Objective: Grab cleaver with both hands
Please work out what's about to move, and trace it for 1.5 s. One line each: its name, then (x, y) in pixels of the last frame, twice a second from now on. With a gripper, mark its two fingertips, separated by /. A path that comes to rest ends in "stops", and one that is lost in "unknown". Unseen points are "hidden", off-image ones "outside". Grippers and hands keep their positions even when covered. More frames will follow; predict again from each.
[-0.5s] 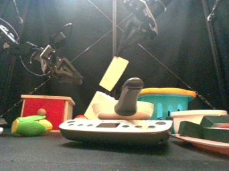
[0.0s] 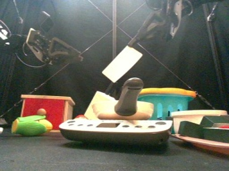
toy cleaver with white blade and black handle: (124, 61) (123, 53) (124, 55) (124, 55)
left gripper: (82, 58)/(81, 60) (86, 53)/(89, 61) (100, 63)/(100, 70) (104, 62)/(103, 68)
right gripper: (135, 39)/(137, 41) (140, 34)/(140, 38) (138, 35)/(139, 39) (138, 36)/(138, 40)

